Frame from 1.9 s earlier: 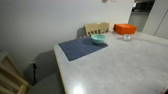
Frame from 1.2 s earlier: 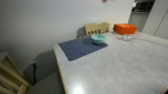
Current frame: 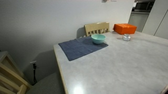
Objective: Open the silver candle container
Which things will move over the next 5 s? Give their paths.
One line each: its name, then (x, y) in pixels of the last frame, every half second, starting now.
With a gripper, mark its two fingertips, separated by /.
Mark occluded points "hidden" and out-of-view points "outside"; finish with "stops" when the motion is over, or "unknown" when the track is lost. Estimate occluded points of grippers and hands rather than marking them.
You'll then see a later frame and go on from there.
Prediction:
gripper: outside (142, 4)/outside (147, 6)/(136, 4) (152, 9)/(140, 9) (153, 10)/(142, 11) (151, 11)/(144, 14) (141, 17)/(135, 20) (137, 21)/(132, 23) (131, 20)/(125, 21) (131, 24)/(126, 24) (130, 29)/(124, 30)

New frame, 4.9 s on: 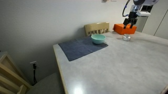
silver candle lid: (127, 35) (127, 35) (127, 35) (127, 35) (127, 35) (127, 35) (126, 35) (125, 34) (124, 34) (123, 38) (119, 42)
gripper: (130, 28)/(125, 29) (130, 30)/(124, 31) (131, 33)/(125, 33) (131, 34)/(124, 34) (131, 35)/(124, 35) (131, 36)/(124, 36) (130, 36)/(124, 36) (128, 35)/(123, 36) (127, 35)/(122, 35) (125, 39)/(120, 40) (121, 42)/(117, 43)

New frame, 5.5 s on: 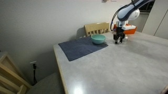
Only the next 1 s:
gripper: (121, 43)/(117, 44) (121, 42)/(115, 44) (120, 38)/(114, 40)

